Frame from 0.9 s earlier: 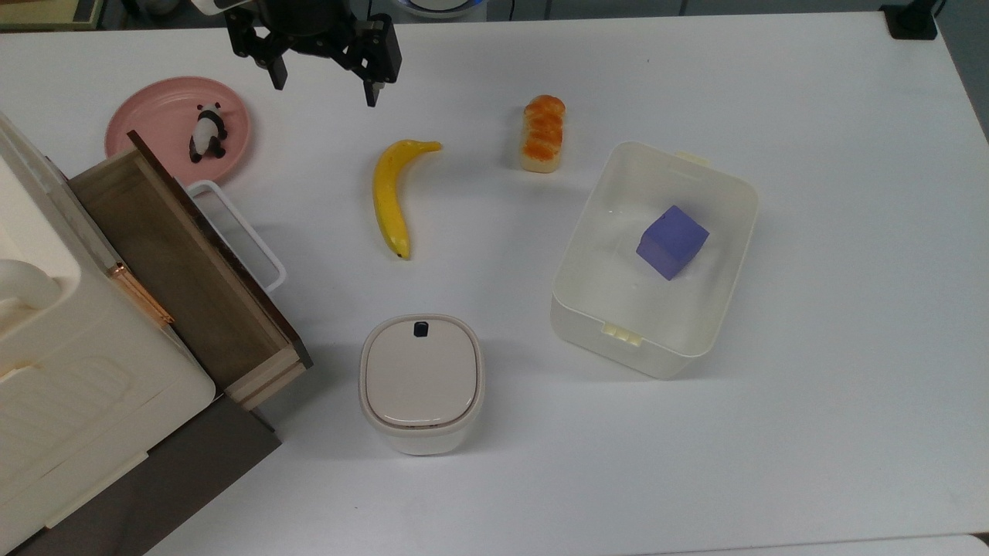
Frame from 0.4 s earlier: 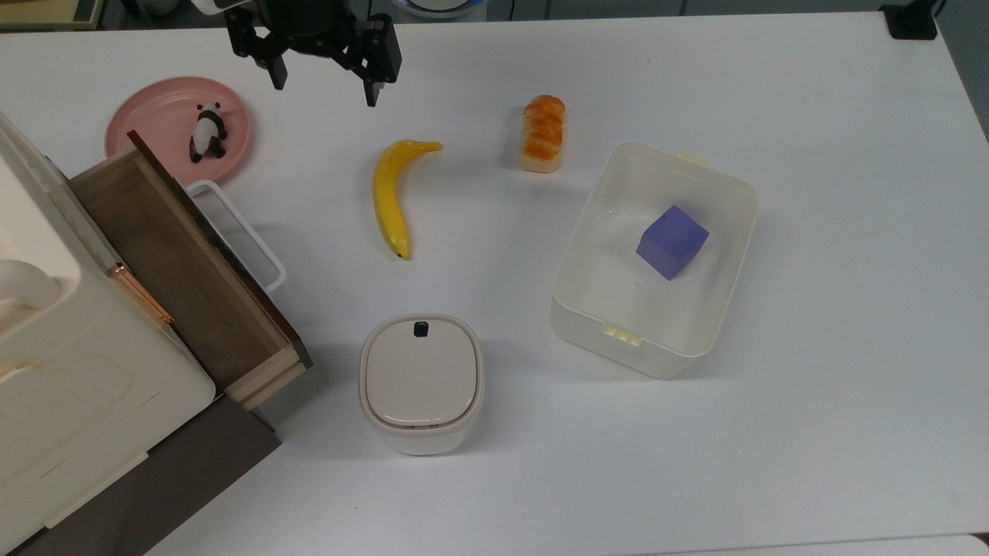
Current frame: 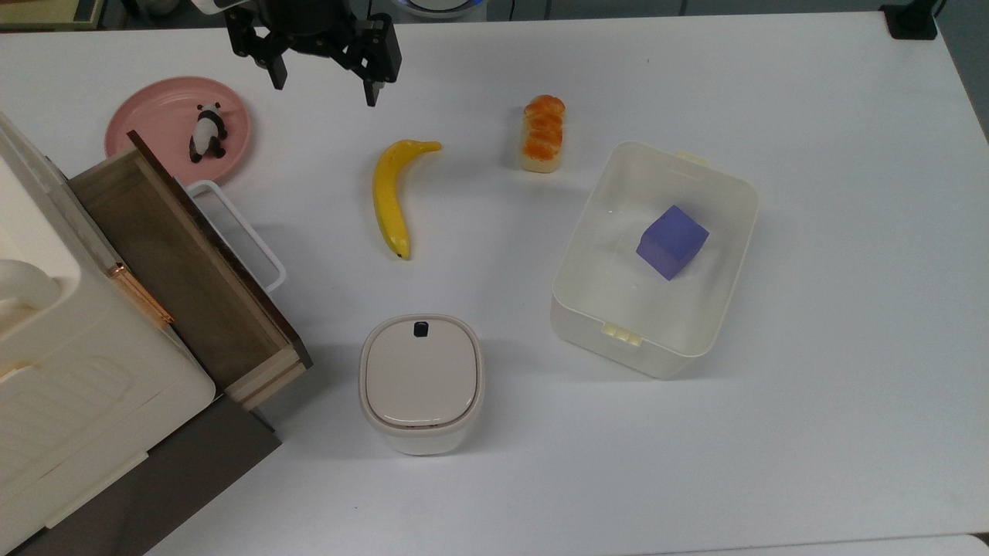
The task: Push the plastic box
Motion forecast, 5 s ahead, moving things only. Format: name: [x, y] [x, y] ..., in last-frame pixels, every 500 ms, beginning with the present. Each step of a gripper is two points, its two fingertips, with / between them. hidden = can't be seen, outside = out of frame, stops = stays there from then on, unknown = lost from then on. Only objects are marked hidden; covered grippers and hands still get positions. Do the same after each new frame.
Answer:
translucent plastic box: [654, 259] [654, 259] [654, 259] [654, 259] [654, 259] [654, 259] [654, 259] [654, 259] [654, 260] [664, 264] [692, 275]
purple cube: [672, 242] [672, 242] [672, 242] [672, 242] [672, 242] [672, 242] [672, 242] [672, 242] [672, 243] [684, 247] [717, 264]
gripper: [285, 84]/[369, 99] [285, 84]/[369, 99] [285, 89]/[370, 98] [286, 91]/[371, 99] [311, 102]/[395, 105] [473, 187]/[547, 161] [501, 201]/[541, 144] [501, 216]/[534, 158] [503, 230]/[535, 173] [555, 260]/[587, 208] [581, 262]/[622, 217]

